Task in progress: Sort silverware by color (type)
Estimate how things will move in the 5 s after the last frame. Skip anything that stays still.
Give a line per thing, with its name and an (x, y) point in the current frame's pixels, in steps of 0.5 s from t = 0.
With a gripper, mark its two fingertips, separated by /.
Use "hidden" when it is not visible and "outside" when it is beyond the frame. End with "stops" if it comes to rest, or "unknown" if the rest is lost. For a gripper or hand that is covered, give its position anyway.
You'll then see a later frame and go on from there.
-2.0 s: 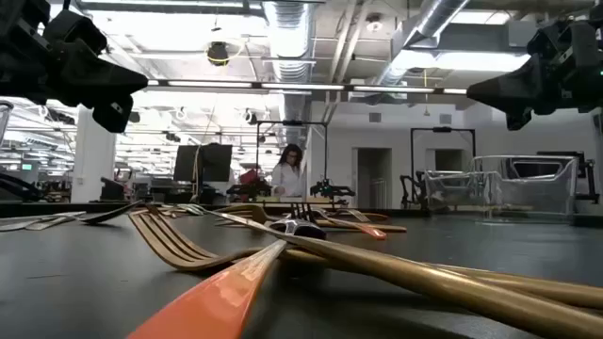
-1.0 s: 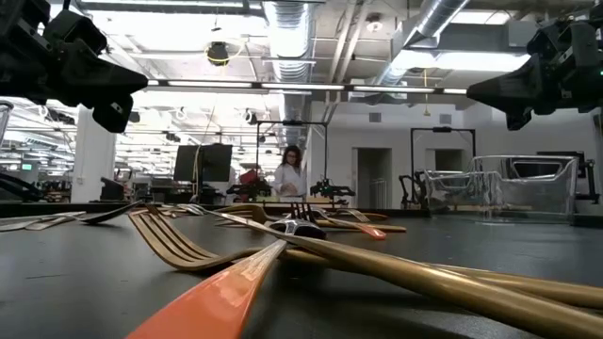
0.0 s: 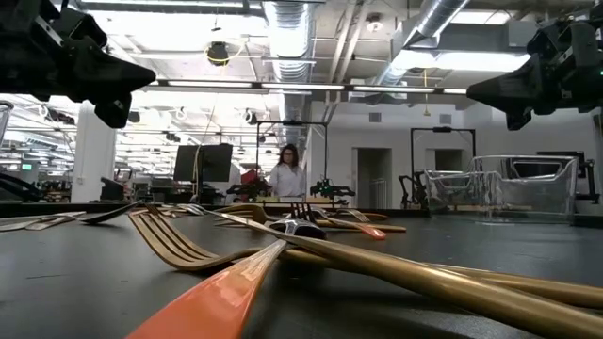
robot's left gripper: (153, 80)/(153, 80) (164, 92)/(164, 92) (165, 89)/(165, 89) (173, 116)/(176, 112) (177, 123)/(181, 119) (180, 123)/(183, 117) (178, 129)/(181, 124) (176, 137)/(179, 132) (174, 142)/(178, 136) stops
robot's right gripper: (471, 94)/(469, 97) (471, 78)/(469, 82) (455, 88)/(455, 94) (409, 106)/(419, 116) (376, 127)/(387, 134) (363, 165)/(373, 167) (350, 180)/(359, 180) (343, 198)/(351, 198) (341, 199)/(349, 198) (334, 191)/(342, 193) (332, 214)/(340, 216)

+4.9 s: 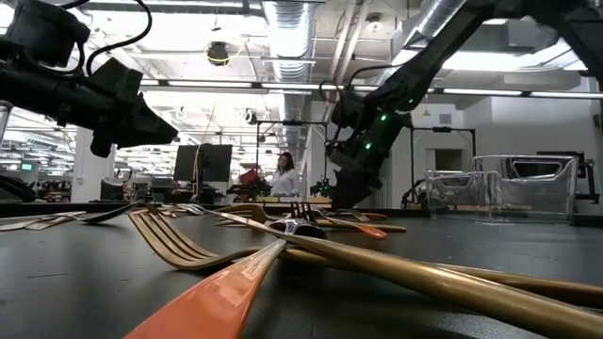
orange-handled spoon: (347, 215) (351, 215) (351, 215) (349, 208) (380, 169) (446, 149) (483, 166) (490, 193) (488, 214) stops
robot's left gripper: (171, 141)/(176, 136) (171, 145)/(176, 140) (166, 154)/(171, 150) (166, 154)/(172, 149) (163, 161)/(168, 156) stops
robot's right gripper: (331, 211)/(339, 213) (342, 200)/(349, 200) (365, 219)/(369, 217) (370, 221)/(371, 221) (394, 171)/(394, 171) (468, 129)/(469, 129) (514, 181)/(515, 181) (503, 184)/(510, 182) (488, 184)/(502, 178) (435, 133)/(448, 131) (362, 122)/(373, 128)

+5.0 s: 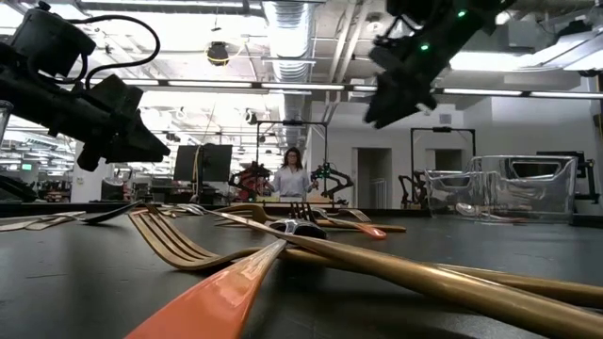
gold knife: (341, 214) (341, 214) (341, 214) (341, 214) (341, 214) (341, 214) (348, 199) (358, 174) (397, 134) (478, 95) (562, 91)
robot's left gripper: (162, 160)/(168, 155) (162, 161)/(168, 156) (160, 166)/(166, 162) (158, 174)/(164, 171) (157, 176)/(163, 173) (156, 175)/(163, 172) (156, 175)/(163, 172) (156, 174)/(162, 172) (157, 174)/(163, 171) (168, 149)/(175, 145) (173, 134)/(180, 129)
robot's right gripper: (362, 122)/(373, 128) (307, 137)/(319, 143) (284, 185)/(296, 188) (305, 204)/(317, 203) (323, 201)/(333, 197) (333, 211)/(343, 208) (345, 216)/(349, 216) (365, 199)/(365, 198) (381, 143)/(381, 143) (497, 90)/(498, 90) outside

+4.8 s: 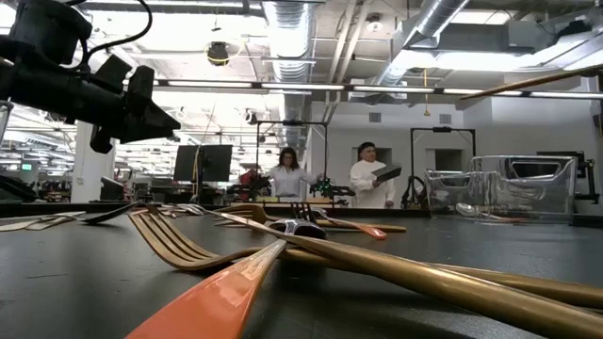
gold knife: (548, 80) (583, 107) hidden hidden hidden hidden hidden hidden hidden hidden hidden
robot's left gripper: (173, 134)/(179, 129) (177, 138)/(182, 132) (177, 140)/(182, 133) (177, 140)/(182, 133) (177, 140)/(182, 133) (179, 138)/(183, 130) (168, 153)/(171, 146) (148, 166)/(149, 158) (140, 173)/(144, 166) (114, 176)/(122, 173) (75, 206)/(84, 208)
robot's right gripper: outside outside outside outside outside (504, 37)/(506, 44) (391, 38)/(394, 47) (309, 40)/(314, 50) (249, 126)/(261, 135) (254, 131)/(266, 138) (257, 141)/(270, 147)

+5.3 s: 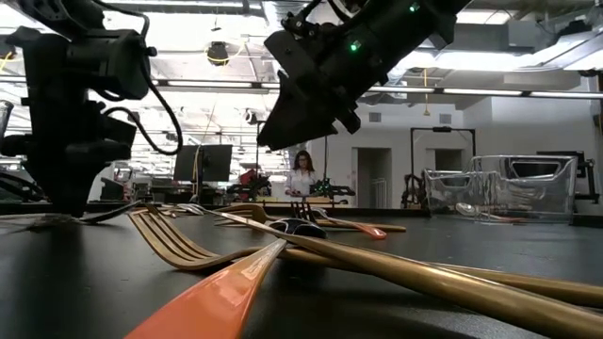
gold knife: (66, 220) (83, 219) (139, 186) (196, 153) (250, 121) (292, 93) (294, 81) (240, 70) (155, 46) hidden hidden
robot's left gripper: (65, 214)/(75, 218) (104, 221)/(108, 222) (141, 219)/(142, 220) (223, 160)/(224, 160) (280, 77)/(280, 76) (318, 58)/(318, 57) (310, 49)/(310, 48) (247, 35)/(247, 33) (182, 45)/(182, 43) outside outside
robot's right gripper: (261, 145)/(273, 150) (265, 150)/(277, 154) (269, 147)/(282, 151) (308, 143)/(321, 144) (338, 154)/(347, 156) (363, 82)/(369, 87) (369, 90)/(374, 100) (319, 50)/(324, 69) (262, 64)/(274, 89) (265, 80)/(276, 101) (266, 93)/(279, 112)

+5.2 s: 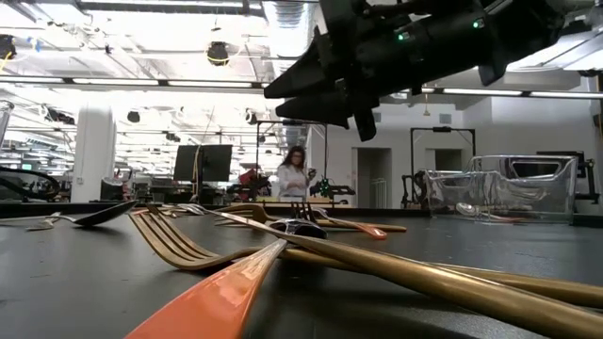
robot's left gripper: outside outside outside (123, 34)/(120, 14) (184, 45)/(181, 37) (200, 155)/(201, 155) (223, 151)/(223, 152) (227, 151)/(227, 154) (213, 148)/(216, 149) (178, 183)/(186, 183) (156, 207)/(164, 209)
robot's right gripper: (267, 95)/(279, 113) (267, 97)/(279, 117) (268, 100)/(280, 119) (283, 72)/(289, 99) (335, 144)/(345, 157) (321, 200)/(332, 209) (317, 207)/(329, 217) (324, 213)/(332, 219) (308, 166)/(314, 172) (309, 156)/(314, 162) (312, 158)/(318, 162)

